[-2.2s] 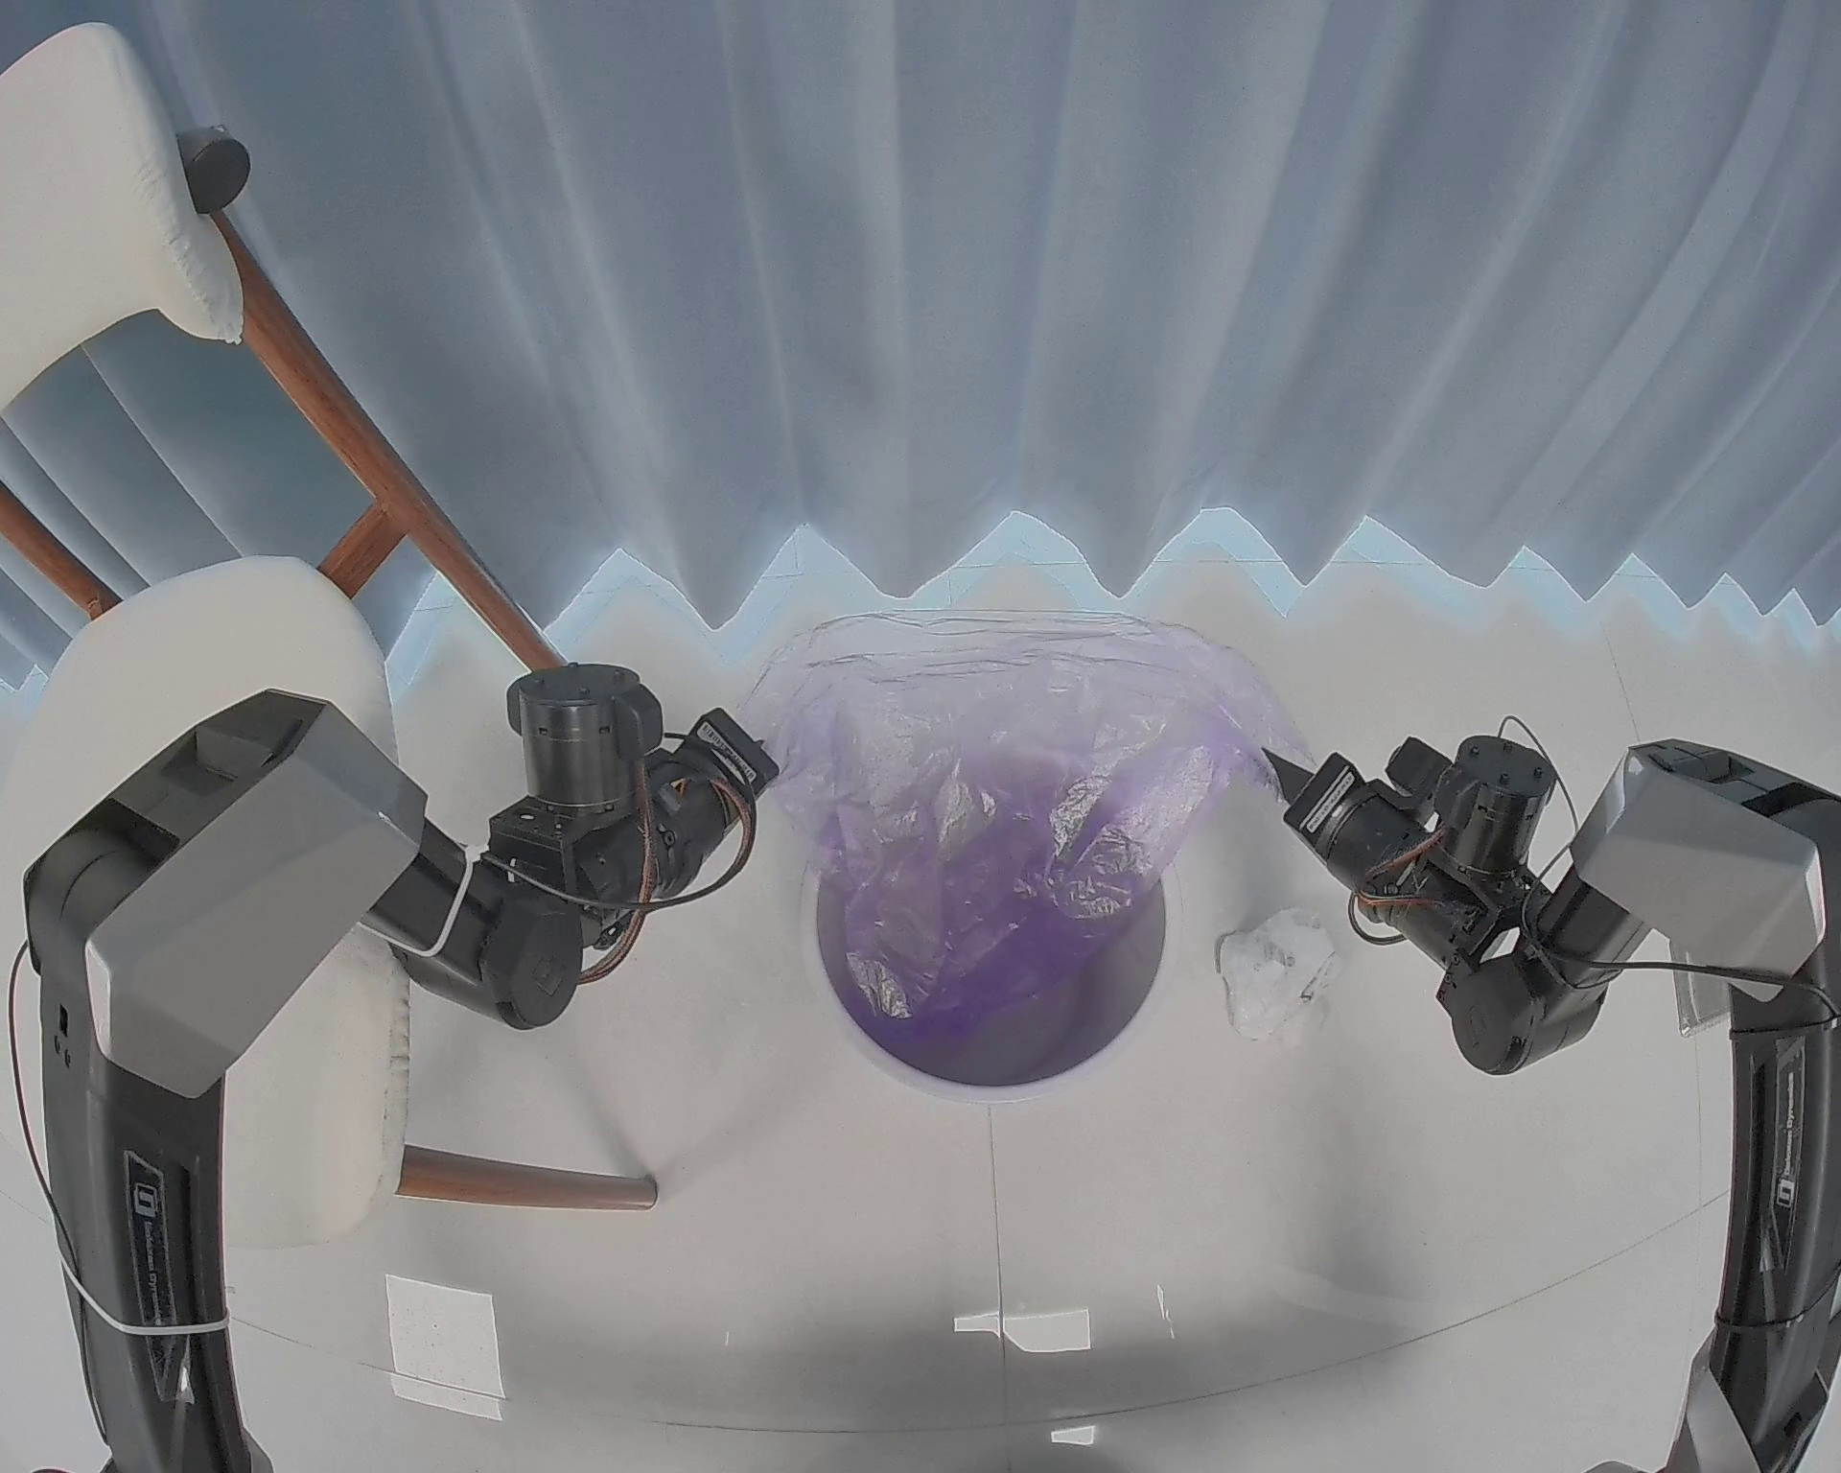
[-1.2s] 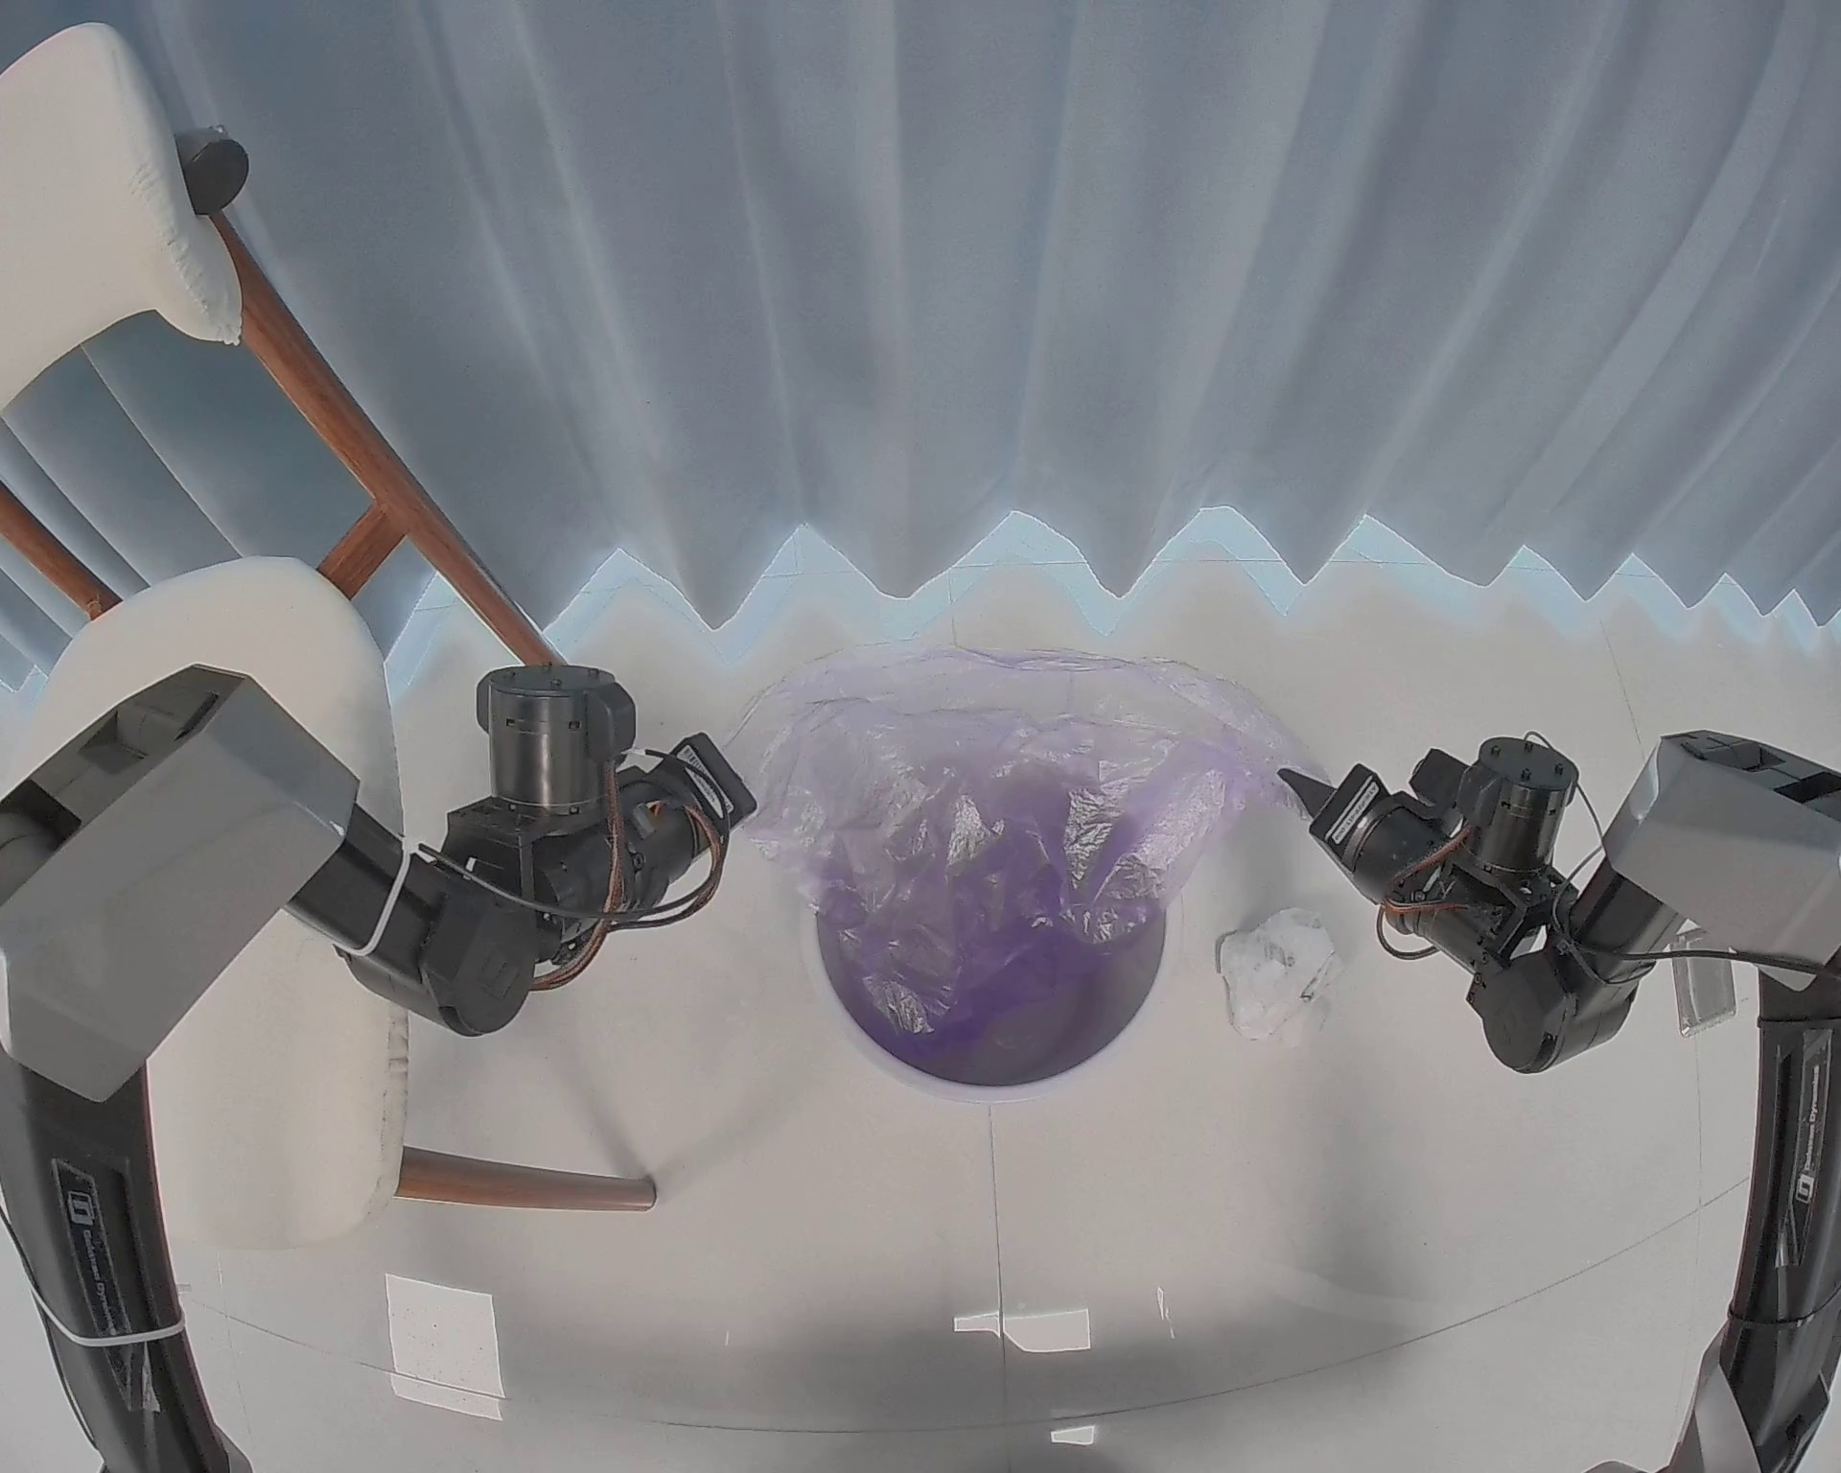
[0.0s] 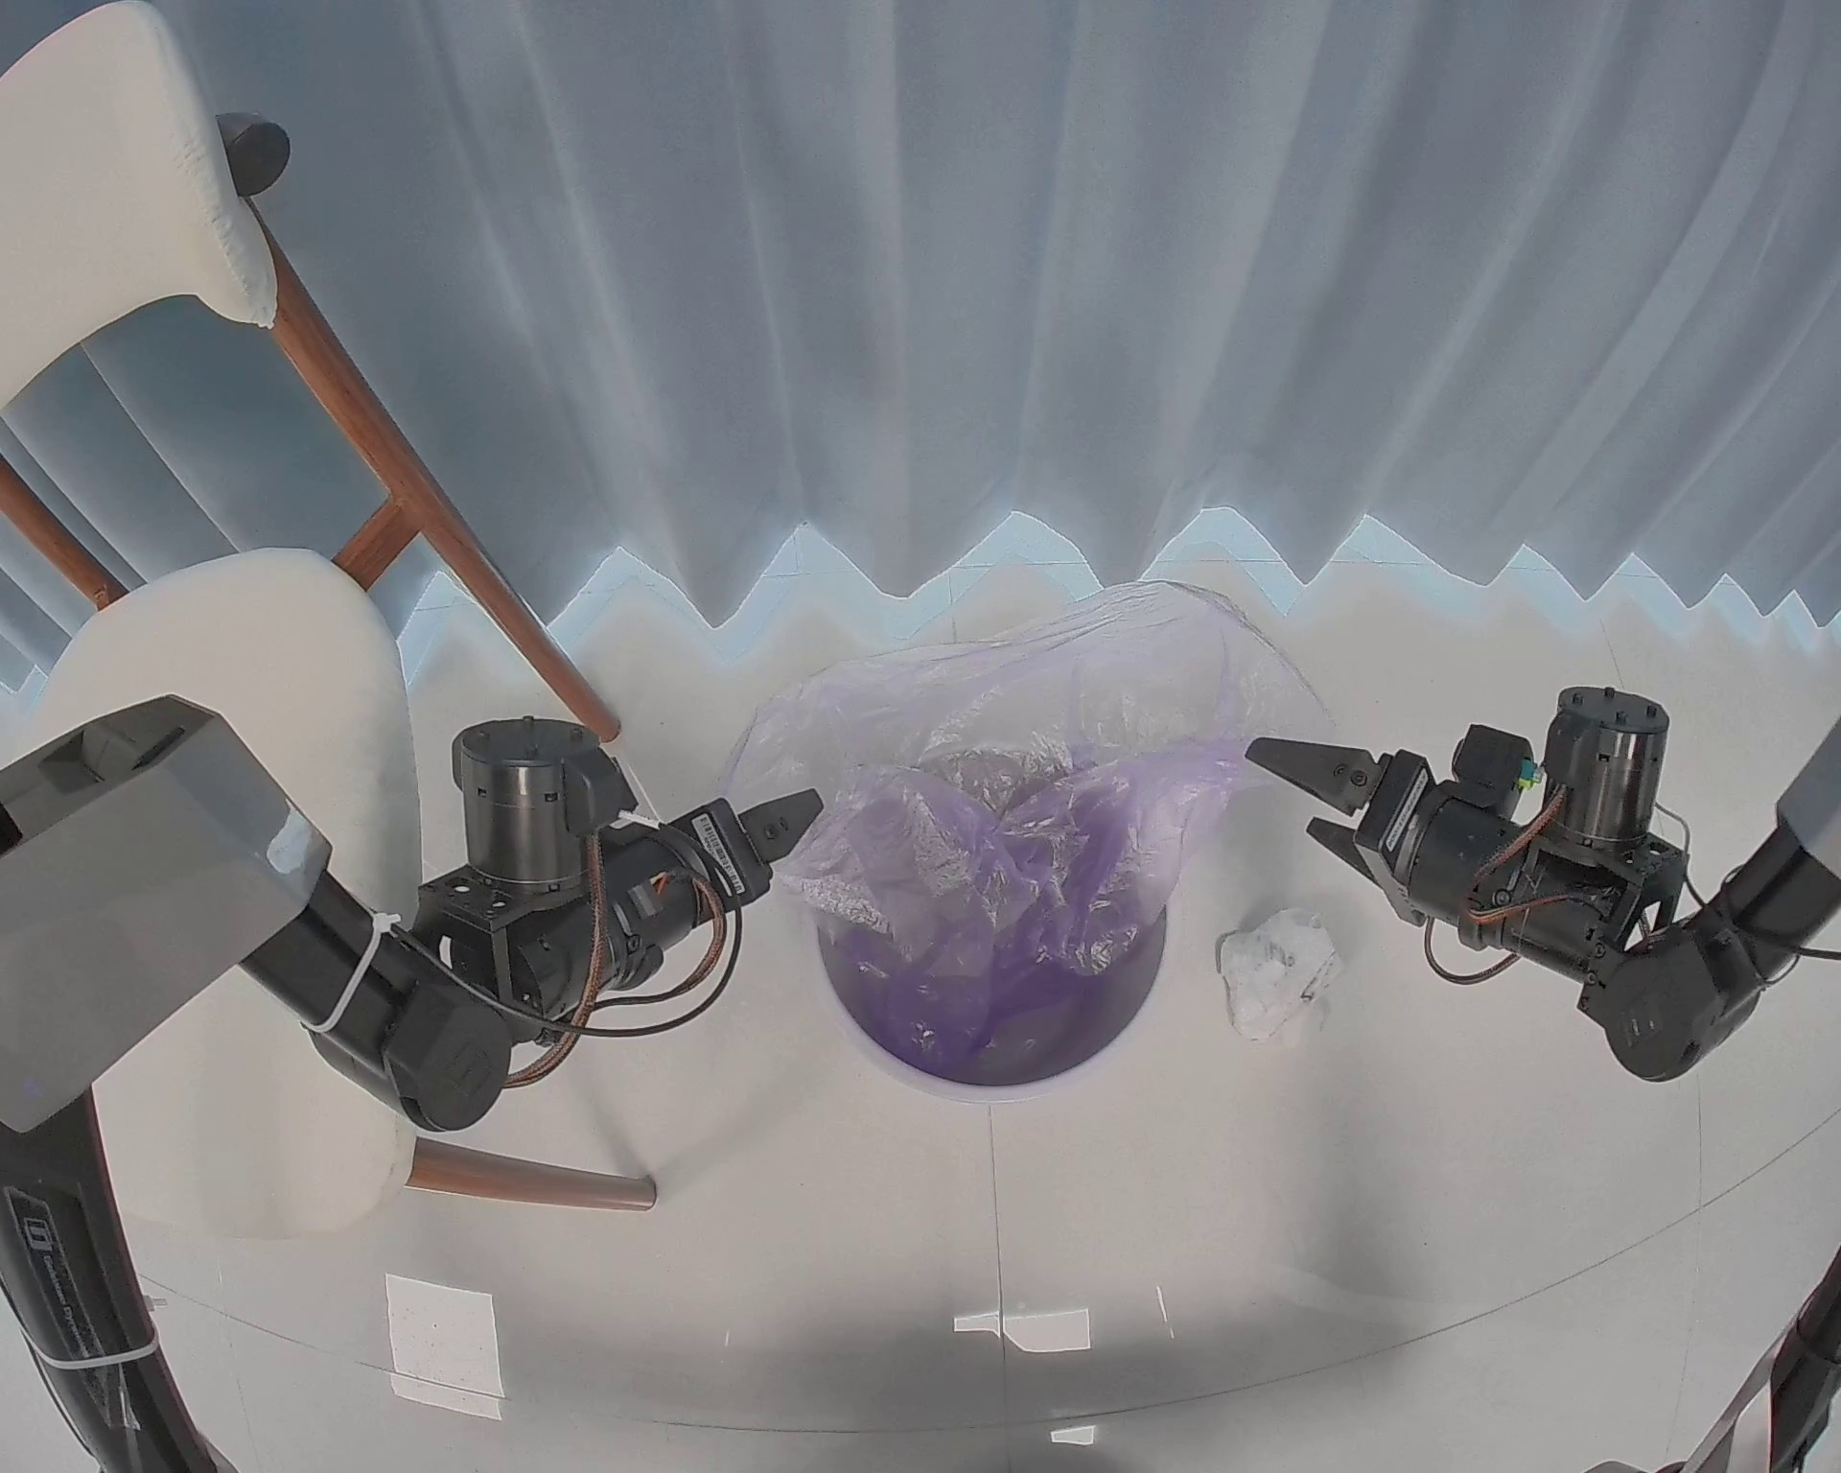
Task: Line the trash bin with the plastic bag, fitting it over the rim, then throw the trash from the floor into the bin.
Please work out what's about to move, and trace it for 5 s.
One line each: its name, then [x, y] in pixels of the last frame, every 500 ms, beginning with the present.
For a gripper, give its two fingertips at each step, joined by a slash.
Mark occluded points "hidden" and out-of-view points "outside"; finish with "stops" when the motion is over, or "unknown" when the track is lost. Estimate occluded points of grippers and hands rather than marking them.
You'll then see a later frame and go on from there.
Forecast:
purple plastic bag: [1007, 806] [1007, 806] [1001, 806] [999, 806] [998, 806] [999, 806] [1000, 806] [1004, 806] [1007, 806] [1011, 831] [1023, 864]
robot's left gripper: [694, 859]/[810, 803] [716, 796]/[835, 746] [752, 780]/[878, 794] [819, 872]/[908, 891] [838, 1023]/[844, 1027] [732, 836]/[820, 893] [772, 748]/[891, 822] [806, 767]/[907, 828] [863, 812]/[868, 816] [830, 1010]/[835, 1016] [832, 1200]/[836, 1208]
robot's right gripper: [1252, 766]/[1310, 843] [1253, 726]/[1309, 809] [1275, 694]/[1326, 781] [1279, 690]/[1329, 777] [1268, 707]/[1319, 792] [1266, 708]/[1316, 793] [1280, 688]/[1327, 775] [1283, 684]/[1329, 772] [1288, 675]/[1333, 763] [1277, 693]/[1324, 779] [1218, 800]/[1284, 884]

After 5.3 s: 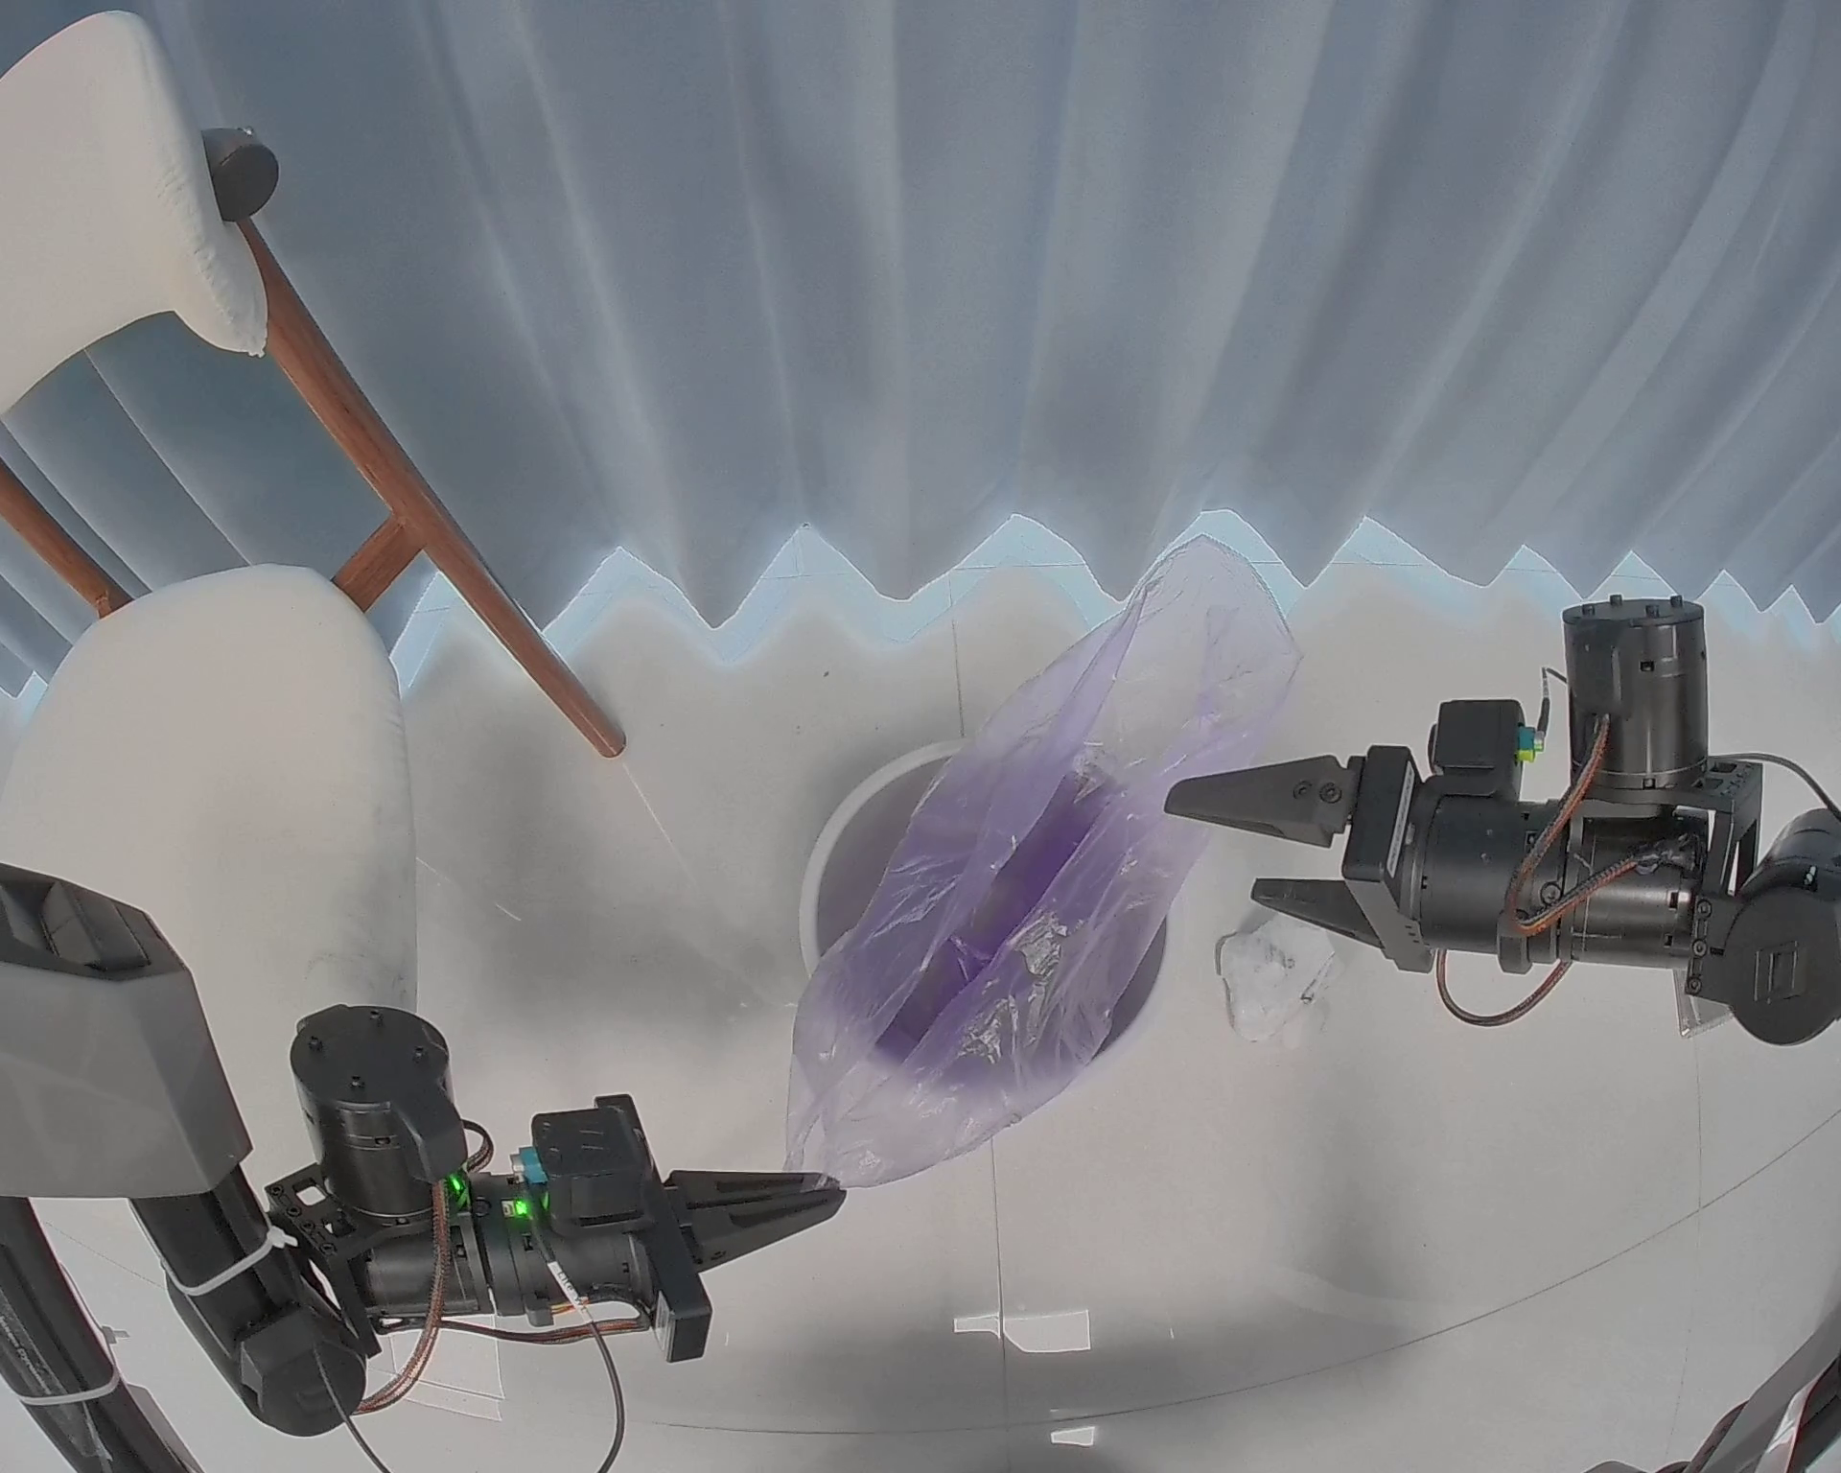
purple plastic bag: [1030, 883] [1032, 890] [1036, 906] [1039, 906] [1041, 905] [1051, 931] [1055, 968] stops
robot's left gripper: [831, 1191]/[835, 1200] [847, 1200]/[851, 1209] [873, 1272]/[876, 1281] [874, 1273]/[878, 1282] [854, 1235]/[858, 1244] [842, 1261]/[847, 1268] [789, 1277]/[794, 1283] [792, 1230]/[797, 1235] [781, 1204]/[787, 1209] [782, 918]/[790, 923] [812, 524]/[815, 519]
robot's right gripper: [1175, 817]/[1258, 907] [1107, 847]/[1203, 928] [1083, 857]/[1184, 933] [1137, 908]/[1144, 913] [1194, 954]/[1200, 958] [1220, 1025]/[1225, 1028] [1187, 1072]/[1192, 1075] [1180, 1053]/[1185, 1056] [1163, 1060]/[1200, 1080] [1142, 1042]/[1226, 1089] [1155, 1016]/[1236, 1062]

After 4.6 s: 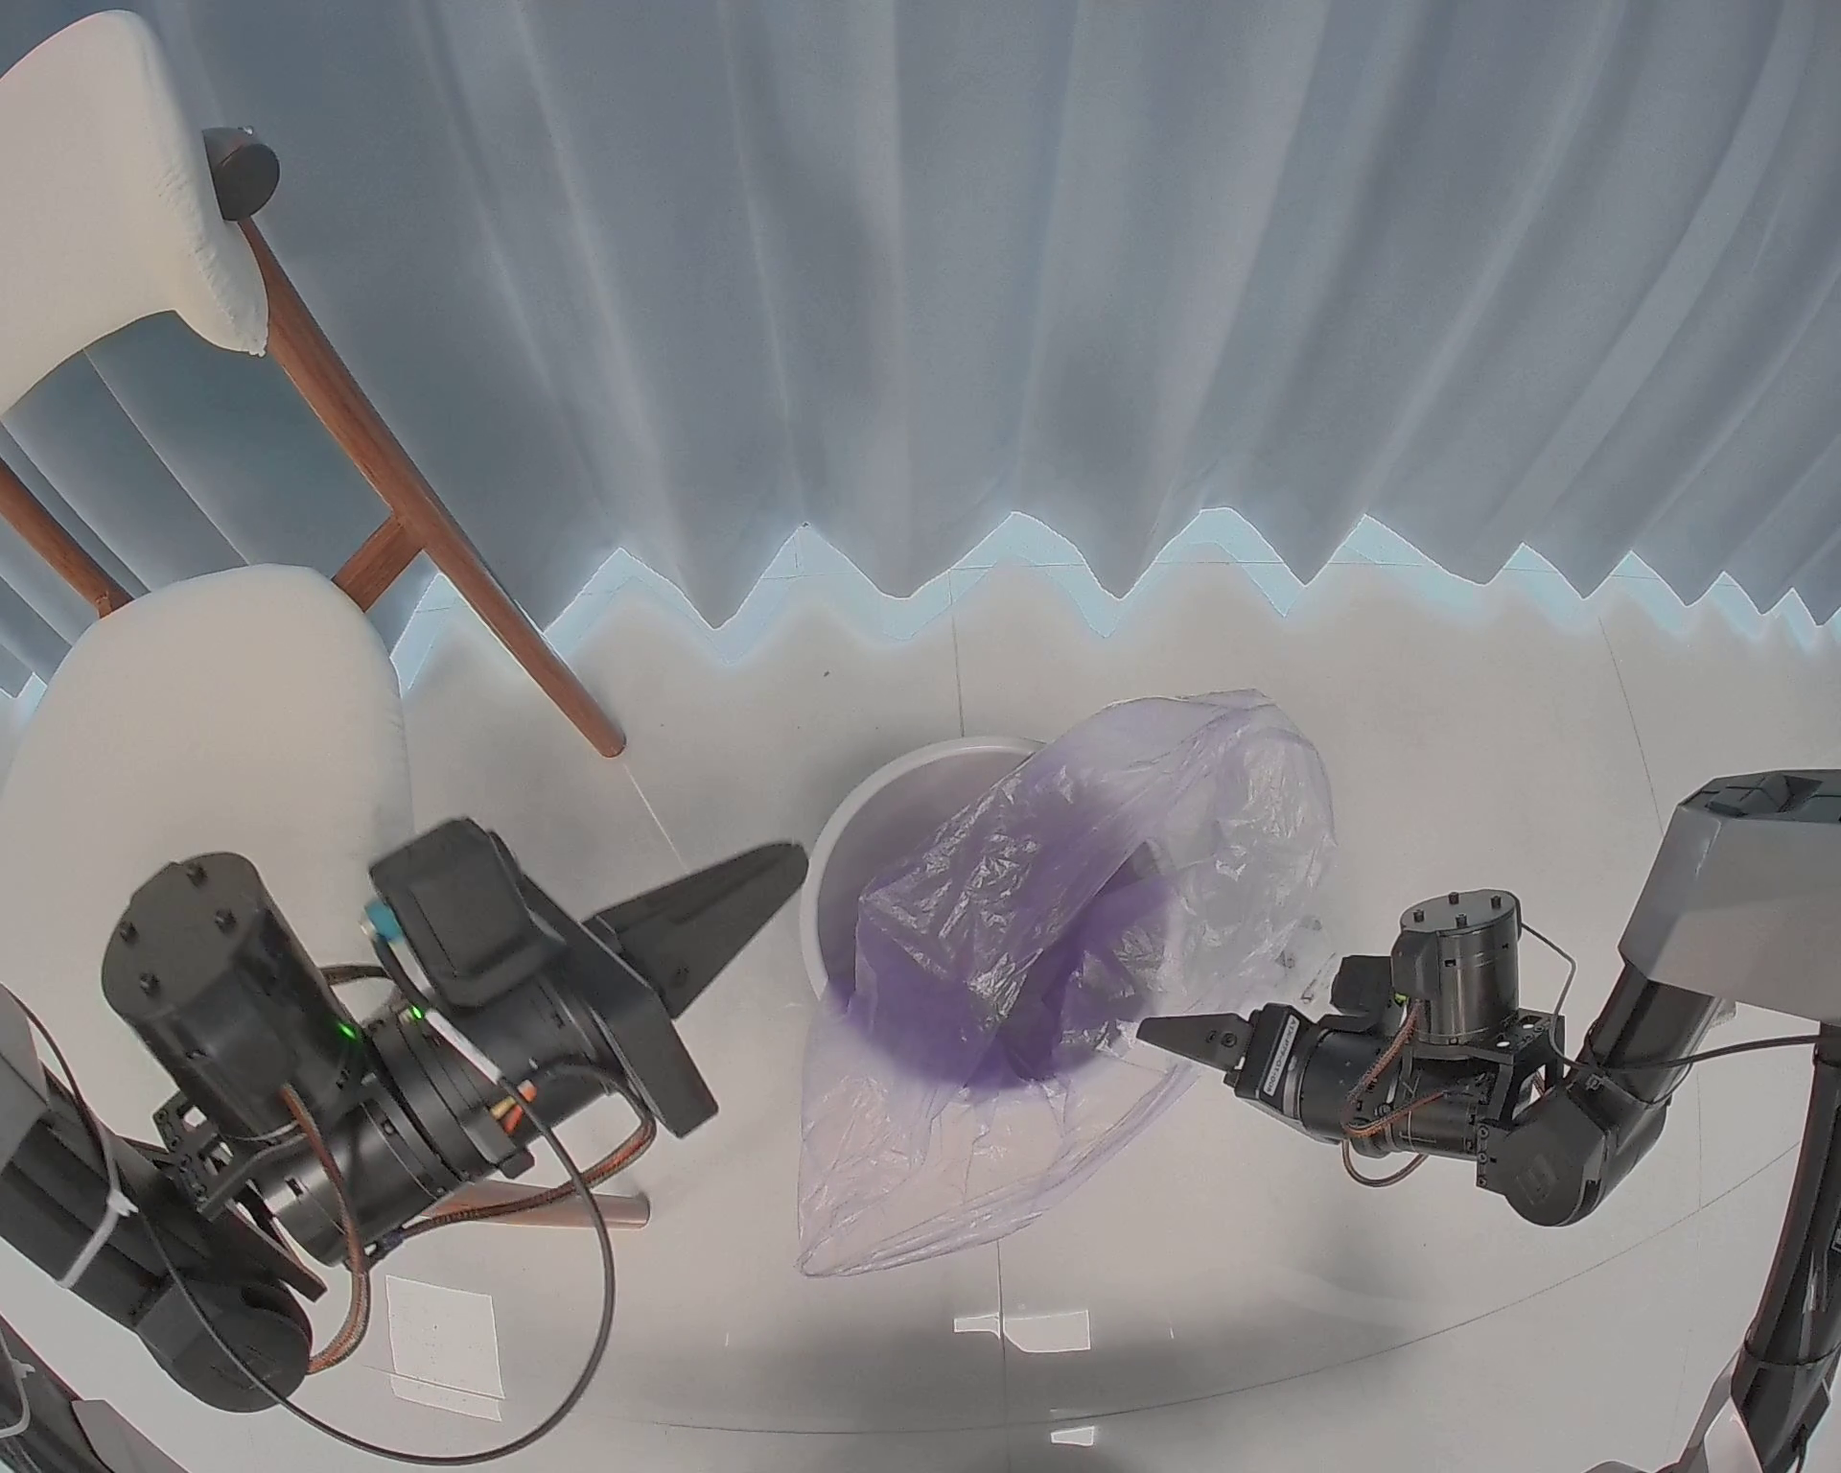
purple plastic bag: [1053, 967] [1053, 967] [1053, 967] [1054, 963] [1055, 960] [1046, 954] [1022, 943] [997, 932] [990, 932] [1036, 895] [1047, 909]
robot's left gripper: [788, 853]/[795, 857] [866, 549]/[870, 544] [997, 857]/[1181, 962] [983, 812]/[1132, 913] [988, 801]/[1126, 886] [1019, 746]/[1026, 750] [884, 682]/[892, 685] [842, 693]/[849, 695] [824, 694]/[831, 696] [845, 661]/[852, 662] [826, 648]/[833, 649]
robot's right gripper: [1144, 1042]/[1228, 1089] [1157, 1012]/[1237, 1058] [1176, 966]/[1254, 1016] [1197, 919]/[1271, 972] [1216, 885]/[1287, 940] [1216, 879]/[1286, 934] [1205, 887]/[1276, 940] [1170, 924]/[1265, 959] [1196, 896]/[1219, 904] [1266, 805]/[1270, 807] [1274, 816]/[1279, 818]

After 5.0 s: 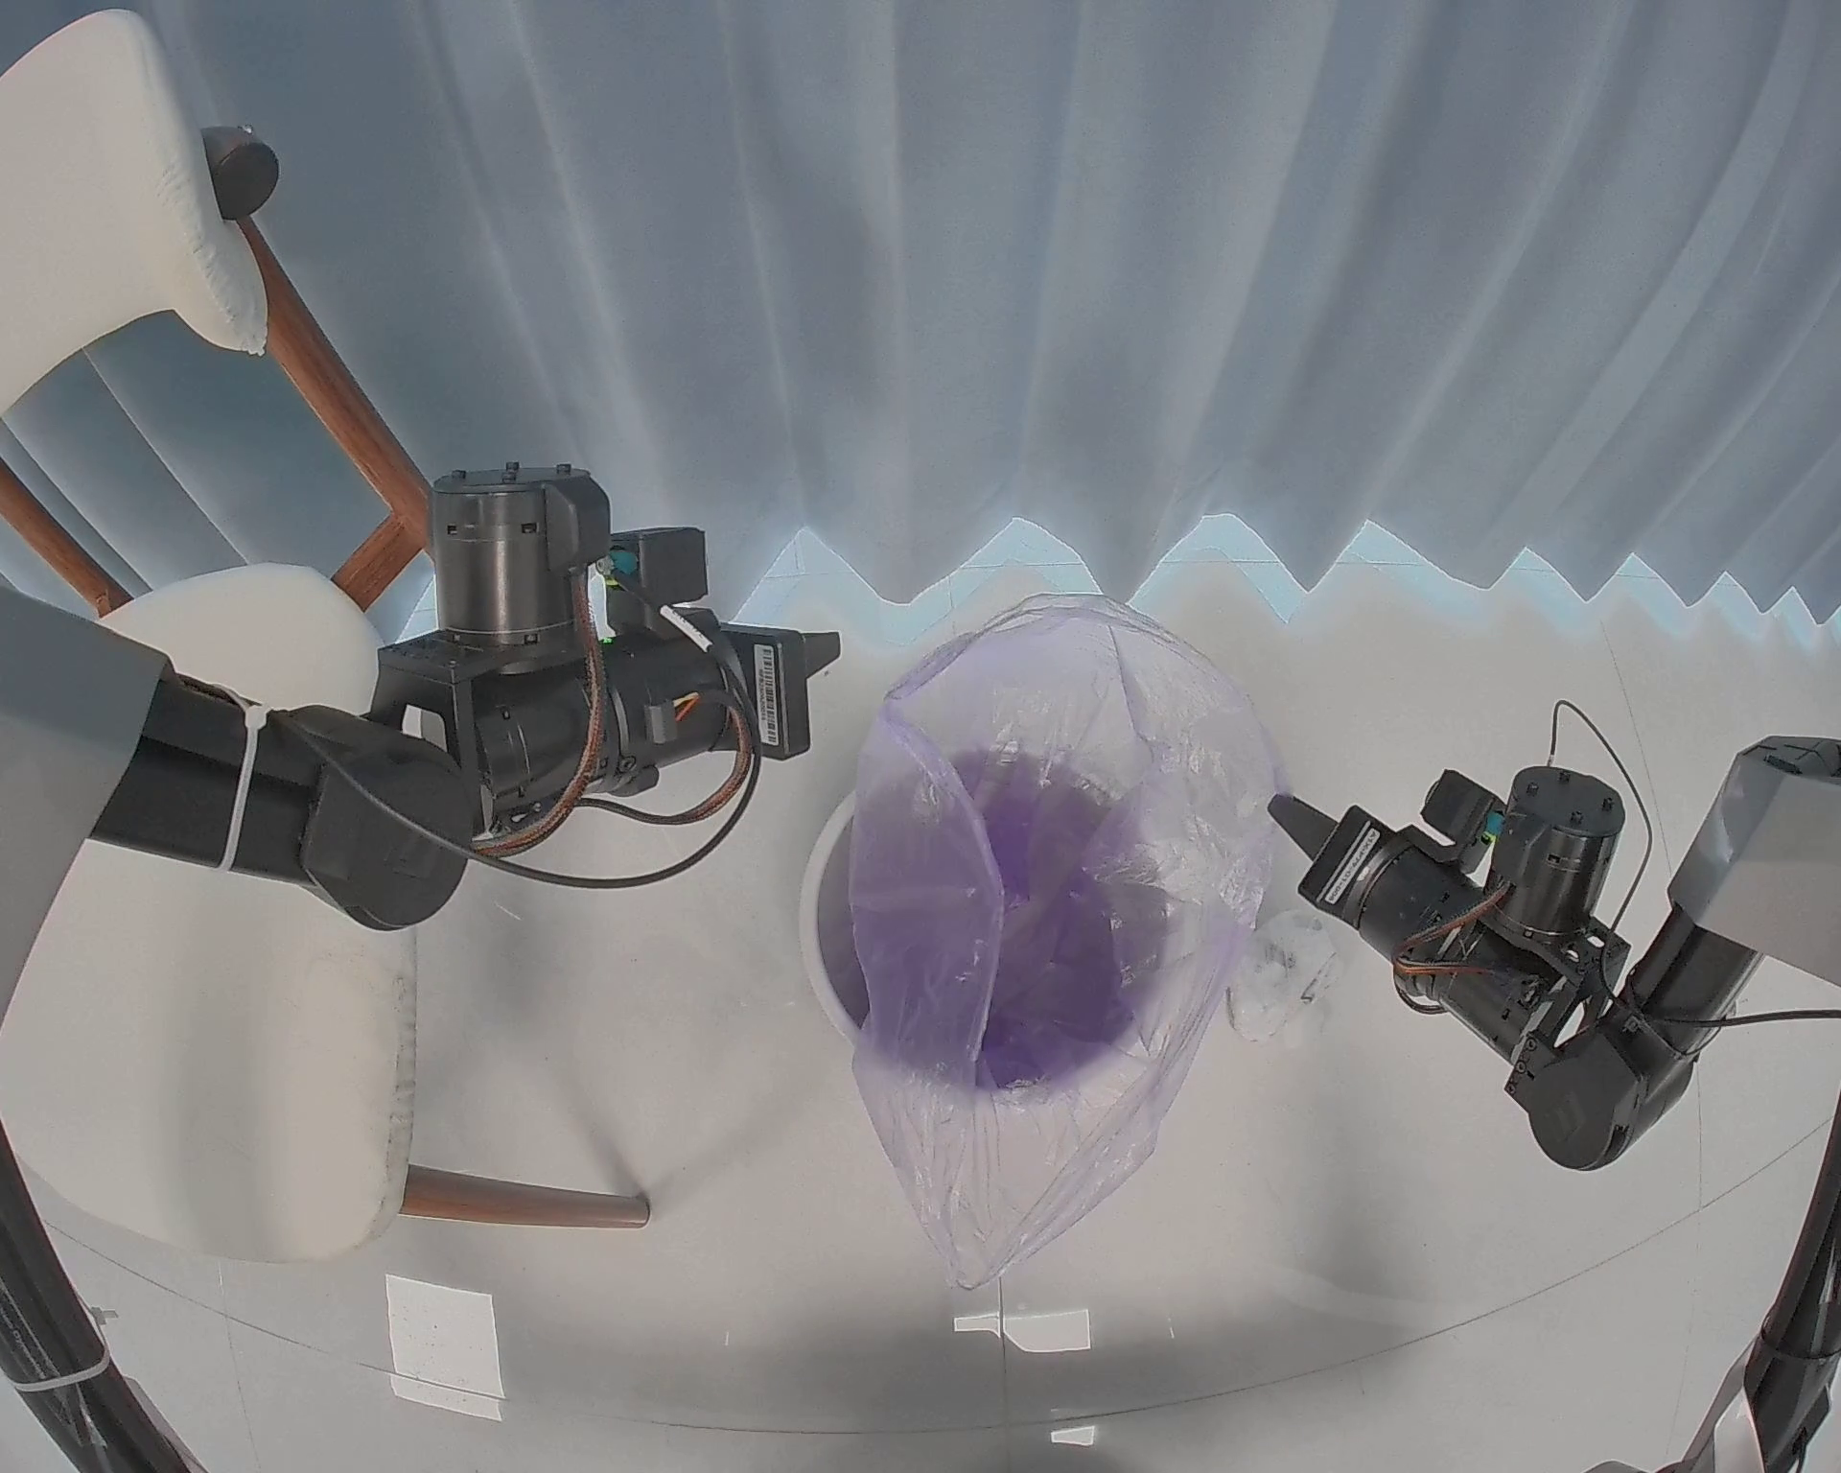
purple plastic bag: [1047, 909] [1009, 866] [970, 823] [944, 797] [932, 785] [935, 777] [940, 773] [937, 779] [930, 791] [919, 842] [911, 822]
white chair with wooden legs: [244, 714] [227, 662] [209, 610] [201, 583] stops
robot's left gripper: [826, 648]/[833, 649] [869, 593]/[877, 591] [851, 576]/[858, 573] [891, 522]/[897, 519] [811, 798]/[819, 802] [768, 829]/[773, 835] [699, 800]/[819, 912] [672, 808]/[796, 914] [676, 829]/[687, 836] [613, 895]/[620, 899] [617, 872]/[624, 875]
robot's right gripper: [1274, 816]/[1279, 818] [1272, 820]/[1276, 823] [1263, 819]/[1268, 821] [1209, 817]/[1214, 819] [1188, 837]/[1193, 839] [1203, 817]/[1208, 819] [1208, 811]/[1213, 813] [1209, 818]/[1214, 820] [1208, 829]/[1213, 831] [1172, 904]/[1177, 906] [1130, 868]/[1135, 870]

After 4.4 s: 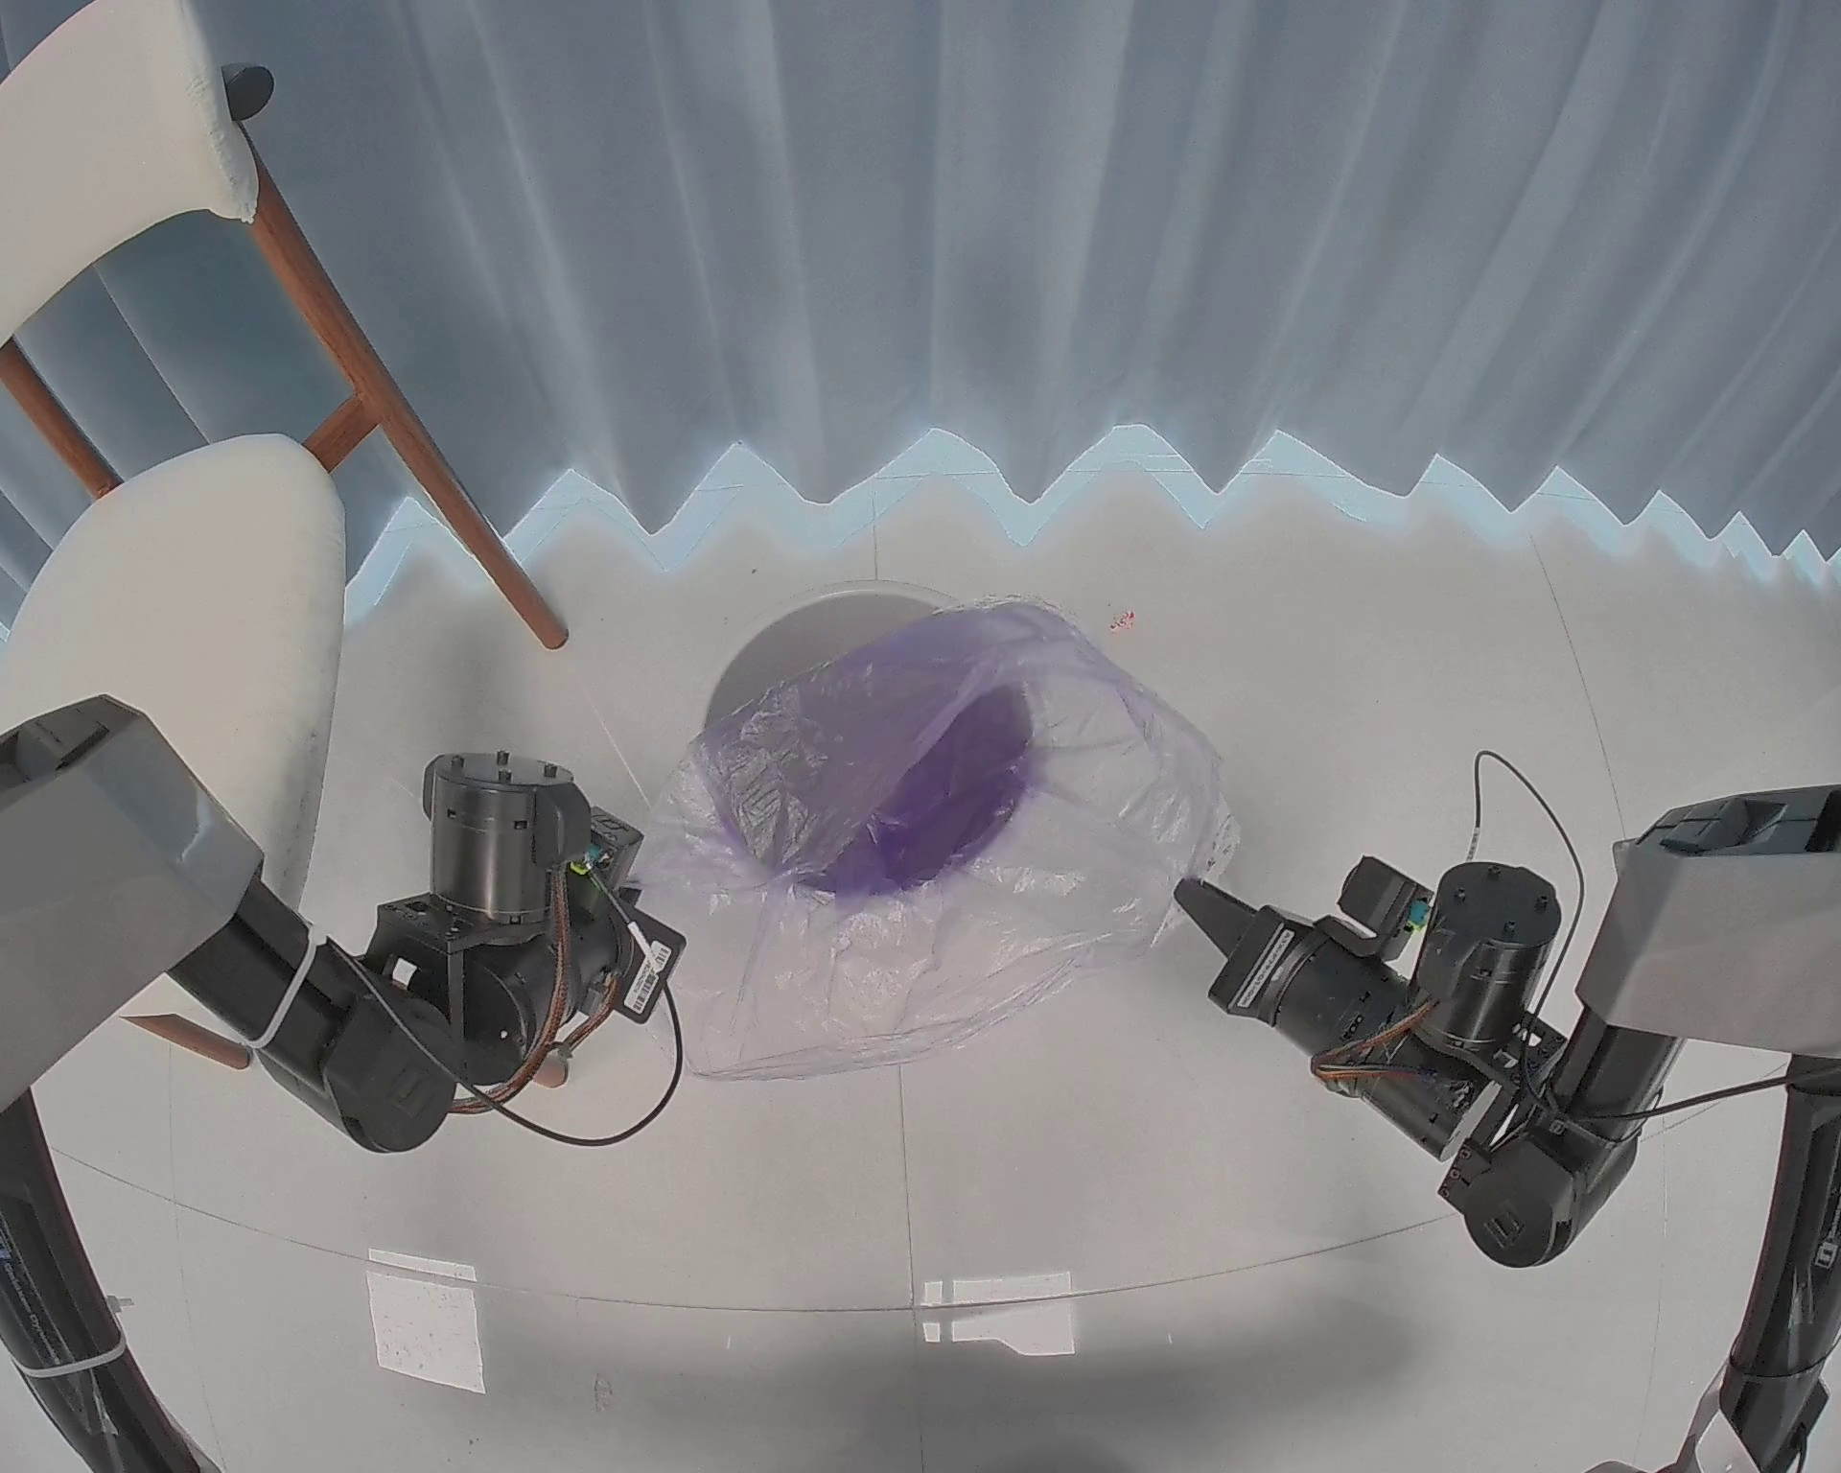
purple plastic bag: [920, 846] [913, 826] [905, 807] [897, 789] [892, 778] [894, 787] [900, 797] [900, 797] [900, 797] [898, 797] [880, 803]
robot's left gripper: [623, 889]/[630, 893] [609, 877]/[616, 880] [649, 824]/[656, 826] [643, 800]/[649, 801] [607, 796]/[614, 797] [597, 818]/[639, 827] [533, 828]/[681, 868] [548, 668]/[706, 735] [417, 688]/[543, 749] [411, 658]/[532, 730] [352, 670]/[435, 748]
robot's right gripper: [1180, 900]/[1185, 902] [1135, 872]/[1140, 874] [1153, 843]/[1158, 845] [1144, 804]/[1149, 806] [1112, 781]/[1155, 801] [1130, 861]/[1216, 891] [1131, 900]/[1222, 922] [1085, 873]/[1178, 906] [1041, 888]/[1135, 923] [1016, 913]/[1113, 943] [1015, 920]/[1112, 949]

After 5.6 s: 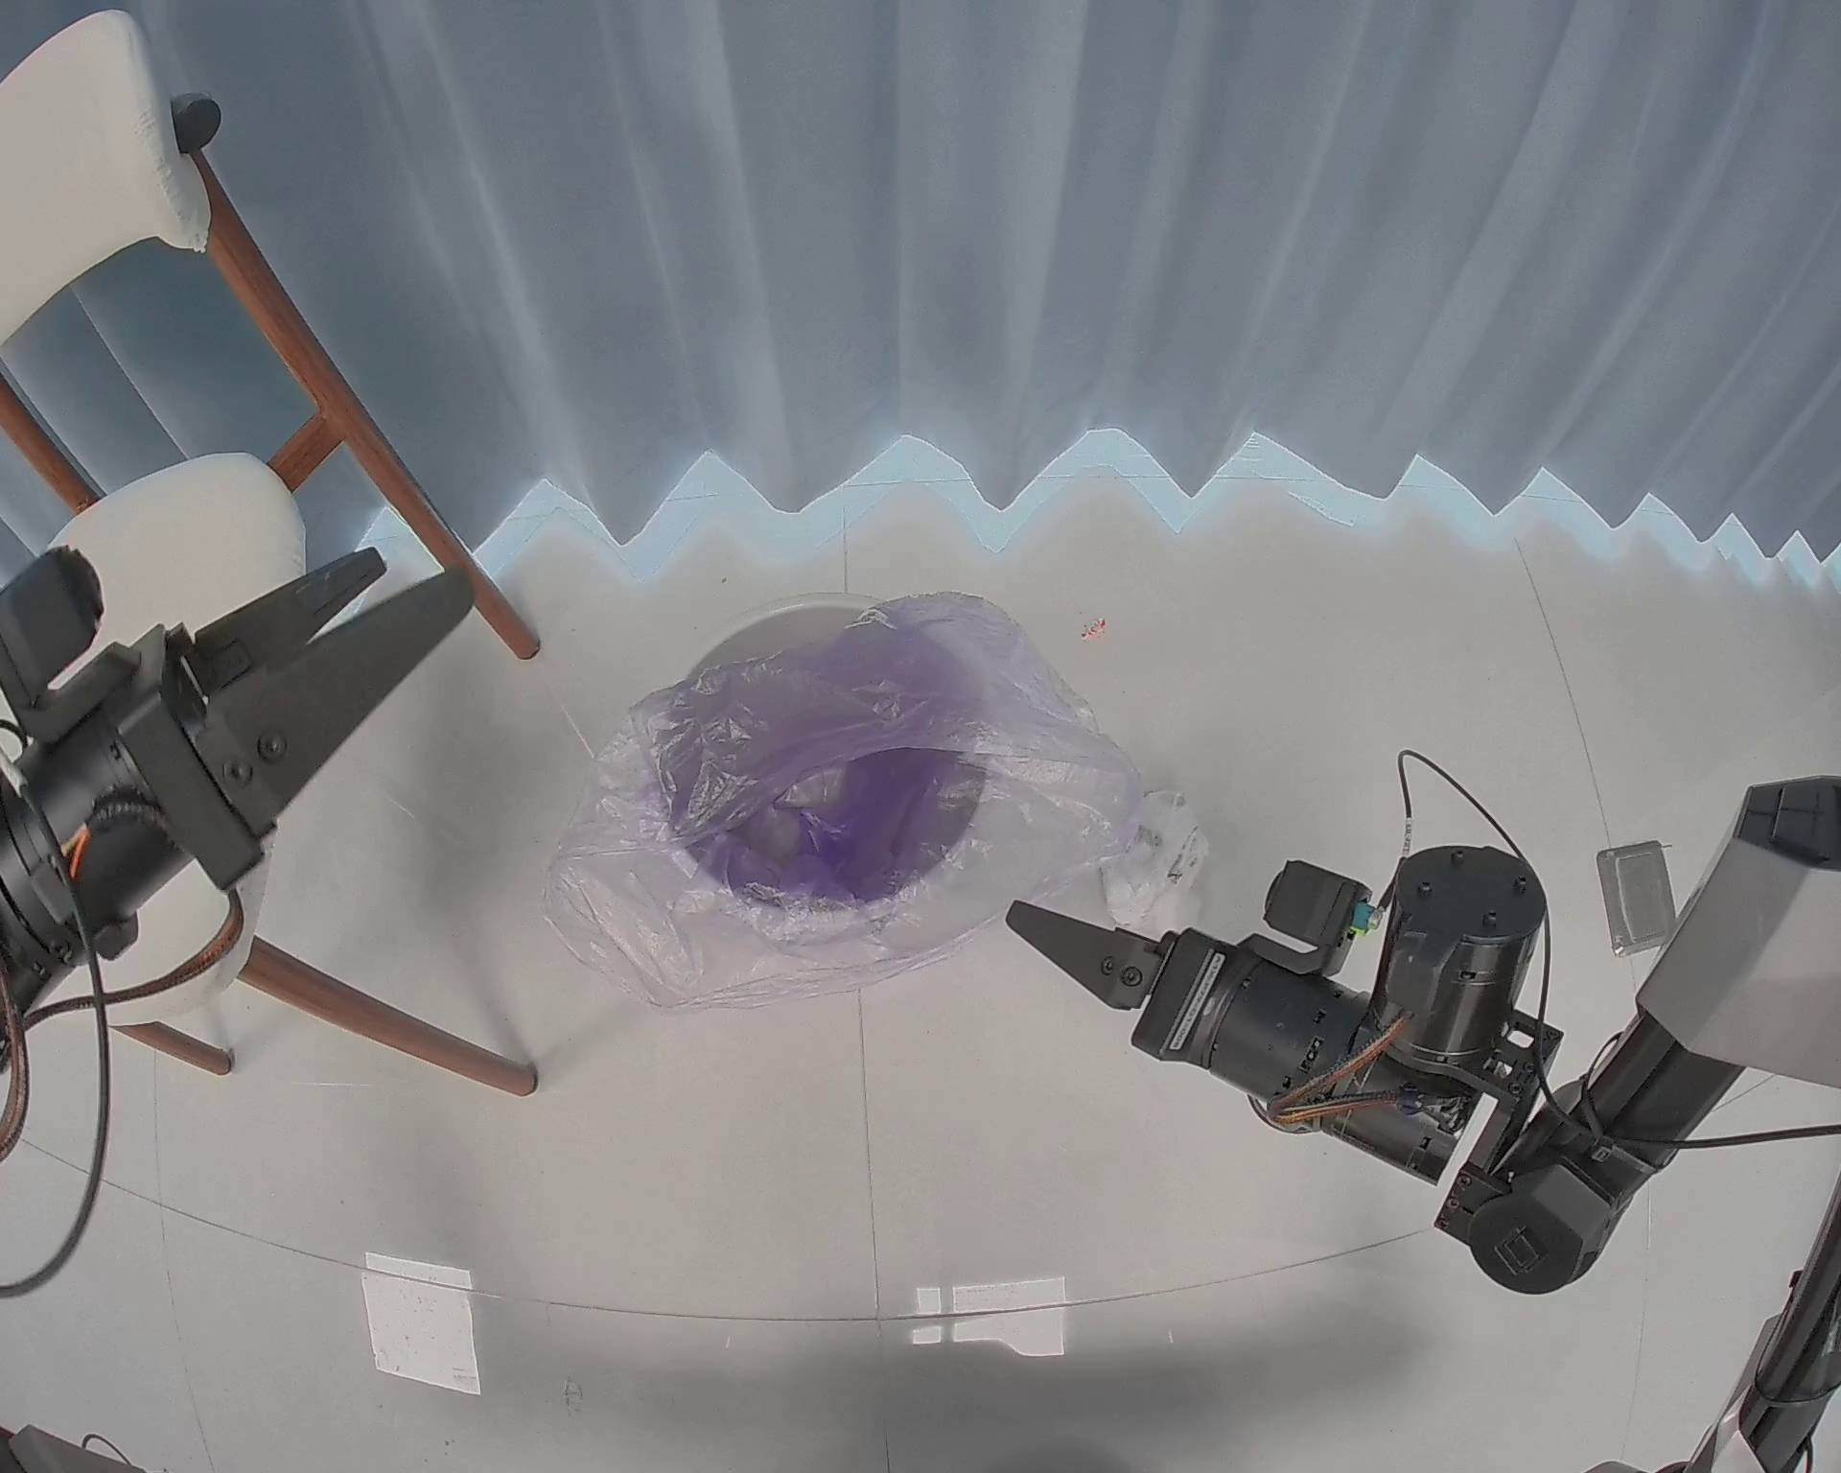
purple plastic bag: [857, 811] [854, 817] [837, 929] [832, 998] [840, 1034] [865, 1021] [878, 1012] [880, 1010] [862, 995] [832, 970] [814, 955]
white chair with wooden legs: [175, 593] [173, 598] [158, 725] [153, 795] [150, 837] stops
robot's left gripper: [379, 555]/[459, 576] [402, 583]/[468, 613] [392, 627]/[466, 668] [525, 679]/[526, 592] [740, 983]/[804, 924] [771, 1066]/[832, 957] [791, 1110]/[850, 1006] [784, 1045]/[834, 936] [690, 905]/[728, 793] [633, 816]/[665, 708] [617, 804]/[645, 701]
robot's right gripper: [1016, 928]/[1113, 954] [993, 958]/[1093, 979] [961, 977]/[1060, 993] [934, 943]/[1029, 969] [916, 907]/[1011, 940] [943, 809]/[1024, 869] [952, 770]/[1029, 839] [950, 776]/[1028, 843] [998, 729]/[1068, 799] [985, 738]/[1048, 796] [1002, 693]/[1060, 752]

